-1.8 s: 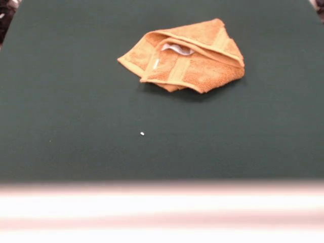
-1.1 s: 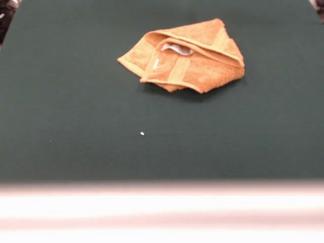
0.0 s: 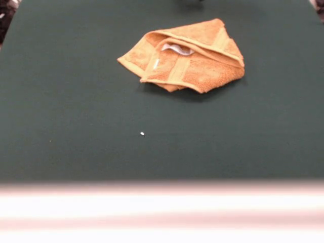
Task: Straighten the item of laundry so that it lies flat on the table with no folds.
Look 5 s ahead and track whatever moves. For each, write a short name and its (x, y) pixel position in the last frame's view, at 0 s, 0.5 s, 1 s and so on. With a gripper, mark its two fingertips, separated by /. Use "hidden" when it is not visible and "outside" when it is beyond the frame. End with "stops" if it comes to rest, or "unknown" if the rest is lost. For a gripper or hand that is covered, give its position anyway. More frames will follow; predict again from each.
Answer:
red gripper with black fingers: (181, 0)/(201, 1) (178, 4)/(198, 5) (177, 4)/(198, 5) (172, 4)/(194, 5) (166, 5)/(187, 7) (157, 8)/(180, 10) (150, 8)/(174, 10) (148, 17)/(171, 18) (147, 27)/(171, 28) (140, 35)/(165, 34) (137, 43)/(162, 43)

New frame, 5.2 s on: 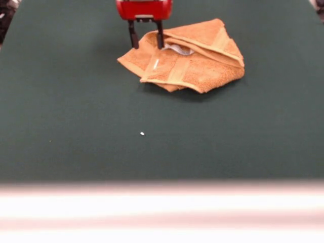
red gripper with black fingers: (136, 48)/(161, 48) (144, 56)/(169, 54) (145, 58)/(169, 57) (144, 59)/(169, 57) (145, 59)/(169, 55) (151, 55)/(174, 50) (162, 55)/(185, 49) (169, 56)/(192, 50) (168, 50)/(192, 44) (160, 37)/(186, 31) (153, 35)/(178, 29)

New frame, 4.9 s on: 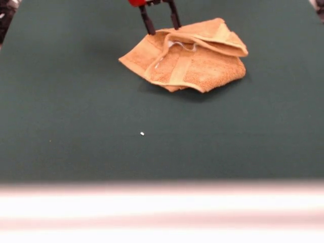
red gripper with black fingers: (152, 34)/(178, 28) (154, 37)/(178, 31) (155, 39)/(178, 32) (155, 39)/(177, 32) (154, 34)/(178, 27) (156, 28)/(180, 21) (160, 26)/(183, 19) (163, 27)/(186, 20) (162, 32)/(186, 25) (164, 38)/(187, 33) (168, 38)/(192, 33)

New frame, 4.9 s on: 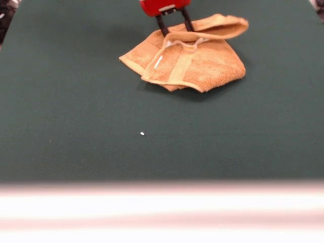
red gripper with black fingers: (168, 38)/(191, 33) (169, 37)/(193, 33) (170, 38)/(194, 34) (185, 40)/(210, 32) (199, 39)/(225, 29) (206, 36)/(233, 25) (193, 34)/(220, 24) (157, 35)/(181, 30) (145, 40)/(168, 39) stops

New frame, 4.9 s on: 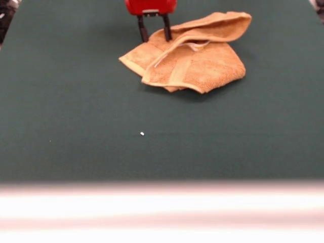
orange towel: (192, 53) (193, 52) (202, 51) (207, 49) (208, 47) (208, 46) (209, 45) (209, 45) (209, 44) stops
red gripper with black fingers: (146, 42)/(169, 41) (150, 35)/(174, 36) (171, 26)/(193, 31) (183, 20)/(205, 27) (182, 17)/(203, 24) (182, 13)/(203, 20) (183, 11)/(204, 18) (187, 12)/(209, 20) (199, 11)/(221, 18) (212, 8)/(234, 14) (225, 9)/(248, 14)

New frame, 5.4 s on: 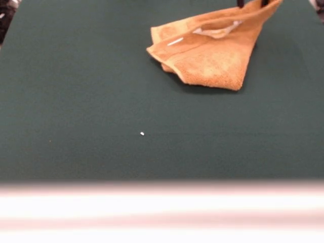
red gripper with black fingers: (240, 7)/(264, 10) (241, 9)/(264, 12) (236, 12)/(259, 15) (235, 12)/(258, 16) (227, 1)/(251, 4) outside outside outside (156, 10)/(179, 15) (163, 18)/(186, 22) (166, 22)/(189, 24)

